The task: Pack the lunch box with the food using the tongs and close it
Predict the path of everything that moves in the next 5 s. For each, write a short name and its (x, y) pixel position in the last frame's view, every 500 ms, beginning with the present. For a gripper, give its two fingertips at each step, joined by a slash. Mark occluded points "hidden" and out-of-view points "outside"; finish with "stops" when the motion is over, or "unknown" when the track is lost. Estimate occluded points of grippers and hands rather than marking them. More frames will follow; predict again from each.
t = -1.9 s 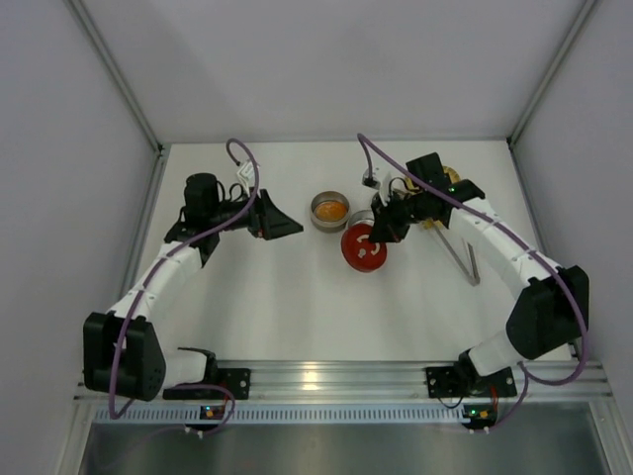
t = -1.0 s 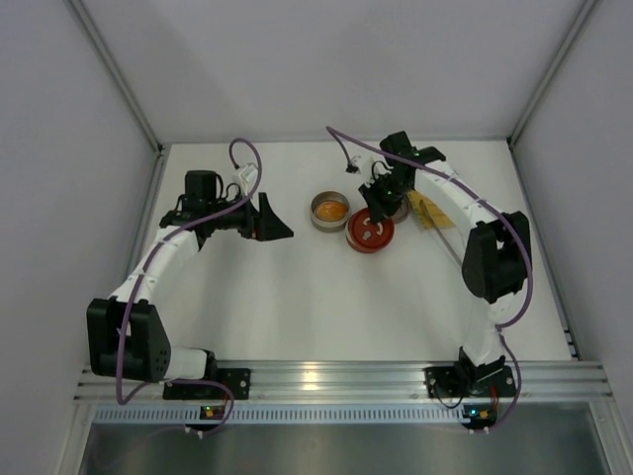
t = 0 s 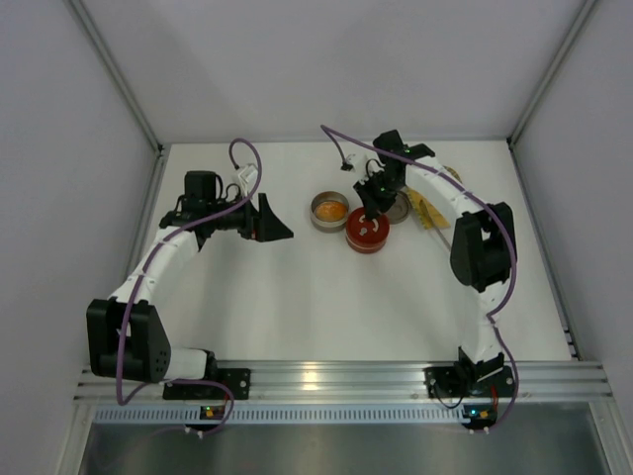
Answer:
red round lid: (367, 228) (367, 229) (367, 233) (372, 247) (377, 260) (381, 270) (385, 276) (386, 272) (387, 273) (386, 280) (386, 279)
red steel-lined round container: (367, 233) (367, 233) (366, 238) (371, 251) (376, 265) (380, 278) (383, 282) stops
robot's left gripper: (277, 229)/(292, 233) (277, 229)/(292, 233) (276, 227)/(291, 234) (270, 234)/(287, 243) (265, 236)/(283, 247) stops
robot's right gripper: (368, 219)/(368, 218) (366, 229)/(368, 226) (368, 231)/(368, 231) (376, 246)/(377, 245) (381, 259)/(381, 258) (385, 267)/(385, 266) (388, 273)/(389, 272) (390, 267)/(390, 266) (390, 268)/(390, 268) (390, 276)/(390, 275) (389, 274)/(389, 273)

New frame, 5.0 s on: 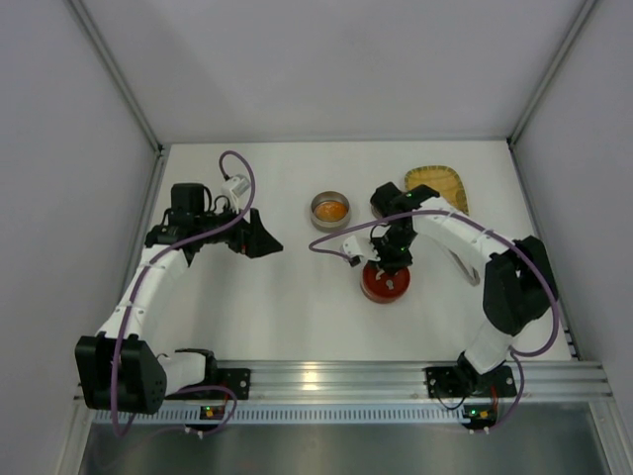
red round lid: (386, 279) (384, 277) (383, 277) (383, 278) (380, 276) (374, 272) (362, 272) stops
red steel-lined round container: (384, 282) (383, 282) (382, 282) (382, 282) (379, 280) (373, 276) (362, 278) stops
robot's right gripper: (389, 274)/(389, 273) (387, 271)/(387, 270) (386, 272)/(386, 271) (386, 273)/(386, 272) (385, 273)/(385, 272) (378, 270)/(379, 269) (363, 271)/(364, 271) (355, 280)/(365, 271) (359, 269)/(365, 261) (358, 258)/(363, 250) (355, 259)/(361, 247)

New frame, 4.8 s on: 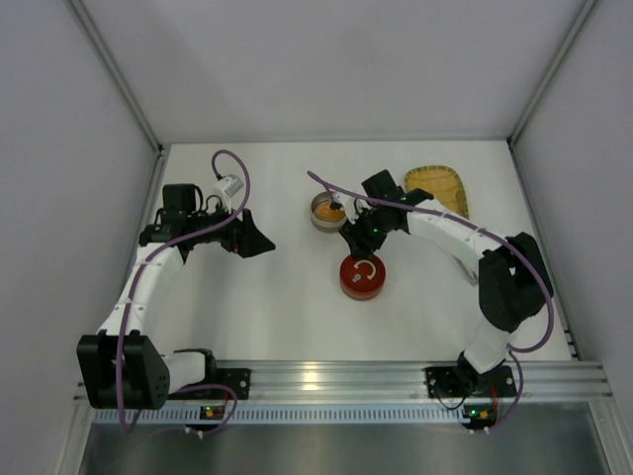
red round lid: (362, 273) (366, 280) (374, 294) (378, 302) stops
red steel-lined round container: (362, 278) (366, 285) (373, 300) (377, 308) stops
taupe round lid: hidden (390, 206) (390, 206) (390, 206) (391, 206) (394, 209) (387, 199) (367, 193) (347, 220) (332, 249) (325, 269)
robot's left gripper: (257, 235)/(274, 245) (257, 234)/(274, 244) (257, 233)/(274, 243) (257, 228)/(274, 239) (257, 230)/(275, 240) (257, 230)/(275, 241) (260, 230)/(276, 237) (269, 229)/(280, 240) (276, 215)/(282, 243) (277, 217)/(276, 259) (305, 233)/(295, 271)
robot's right gripper: (353, 257)/(360, 245) (358, 260)/(362, 250) (373, 286)/(376, 277) (381, 202)/(386, 193) (389, 224)/(394, 215) (390, 230)/(393, 223) (382, 232)/(382, 232) (375, 206)/(375, 205) (352, 237)/(352, 237) (336, 272)/(336, 272) (334, 283)/(333, 282)

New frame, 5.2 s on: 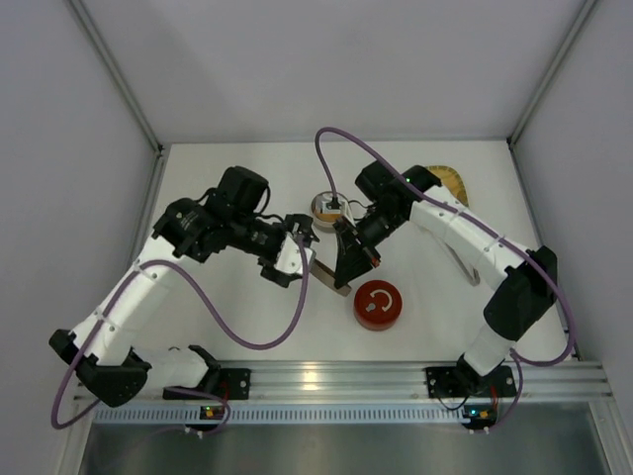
taupe round lid: (326, 275) hidden hidden (329, 286) (294, 242) (303, 234) (303, 241) (303, 246) (305, 246) (306, 243) (310, 244)
robot's left gripper: (318, 242)/(306, 276) (332, 269)/(317, 298) (329, 274)/(324, 286) (325, 290)/(323, 299) (292, 241)/(296, 239) (301, 232)/(302, 227) (305, 239)/(305, 234) (305, 244)/(305, 239) stops
robot's right gripper: (335, 287)/(334, 286) (335, 288)/(335, 287) (335, 288)/(335, 288) (347, 254)/(344, 242) (377, 229)/(394, 198) (333, 245)/(345, 205) (321, 240)/(330, 199) (311, 260)/(311, 218) (311, 259)/(310, 219) (315, 249)/(316, 217) (314, 233)/(316, 209)

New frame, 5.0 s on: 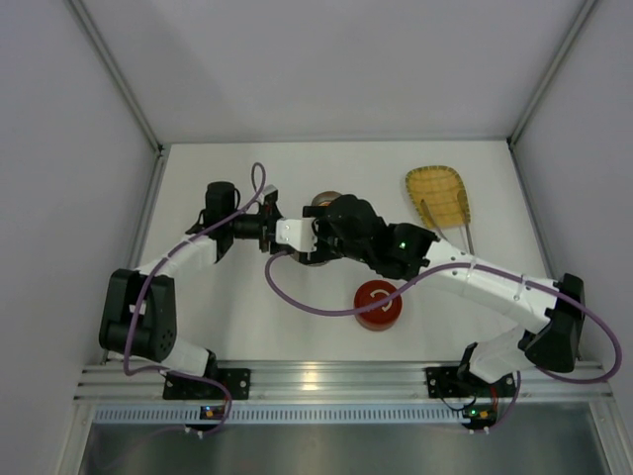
taupe round lid: (310, 243) (313, 252) (313, 256) (312, 256) (313, 259) (314, 261) (312, 261) (313, 265) (323, 272) (323, 278) (321, 280)
robot's left gripper: (307, 245)/(307, 240) (309, 253)/(309, 248) (307, 257)/(308, 251) (308, 256)/(308, 251) (309, 261)/(310, 255) (309, 262)/(310, 256) (308, 261)/(309, 255) (307, 270)/(309, 254) (268, 239)/(274, 240) (282, 255)/(285, 268) (307, 262)/(313, 277)
robot's right gripper: (315, 236)/(317, 211) (308, 225)/(311, 200) (331, 250)/(331, 218) (322, 272)/(318, 241) (319, 271)/(316, 244) (317, 265)/(314, 248) (315, 258)/(314, 257) (314, 259)/(314, 258) (327, 270)/(327, 269) (326, 278)/(326, 277) (321, 272)/(321, 271)

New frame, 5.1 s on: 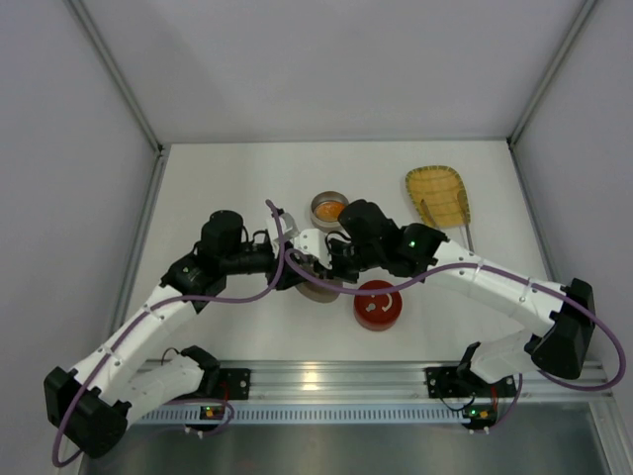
taupe round lid: (319, 280) (320, 284) (328, 272) (343, 237) (327, 200) (331, 206) (331, 210) (327, 237) (325, 251) (325, 253) (325, 245)
taupe container with orange food: (330, 212) (330, 212) (330, 212) (330, 212) (330, 212) (330, 212) (330, 212) (327, 240) (325, 255) (325, 257) (325, 249)
robot's left gripper: (310, 261)/(315, 275) (314, 265)/(318, 281) (309, 267)/(314, 284) (282, 241)/(303, 270) (244, 219)/(269, 228) (246, 223)/(270, 231) (246, 225)/(270, 233) (243, 224)/(266, 232) (244, 229)/(266, 236) (251, 245)/(269, 258) (253, 255)/(268, 274)
robot's right gripper: (320, 275)/(320, 274) (321, 279)/(321, 278) (323, 281)/(323, 280) (344, 232)/(344, 231) (325, 194)/(325, 194) (330, 202)/(330, 201) (328, 206)/(328, 205) (323, 235)/(323, 234) (322, 252)/(322, 250) (321, 260)/(323, 247) (320, 247)/(326, 218)

